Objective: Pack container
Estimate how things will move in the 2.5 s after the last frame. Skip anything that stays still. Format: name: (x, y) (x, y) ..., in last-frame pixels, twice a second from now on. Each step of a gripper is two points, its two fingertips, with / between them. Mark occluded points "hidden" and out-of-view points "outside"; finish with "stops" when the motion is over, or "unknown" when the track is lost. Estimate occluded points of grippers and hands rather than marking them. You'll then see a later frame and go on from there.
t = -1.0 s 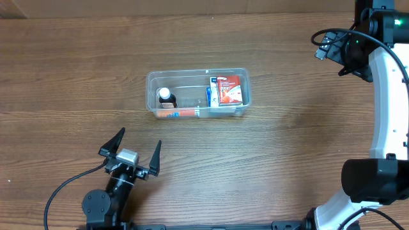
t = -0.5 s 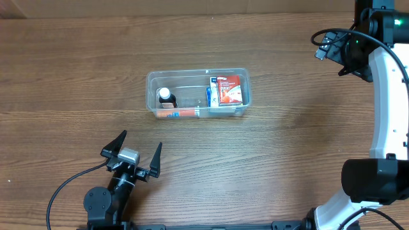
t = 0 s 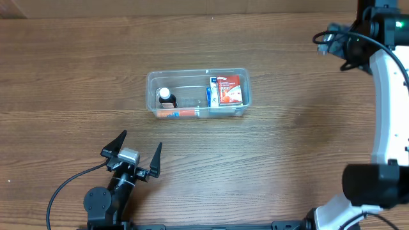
robot's right gripper: (327, 42)/(363, 57) (323, 69)/(358, 77) (298, 123)/(328, 122) (285, 132)/(318, 126) (278, 136)/(312, 125) (278, 136)/(312, 125)

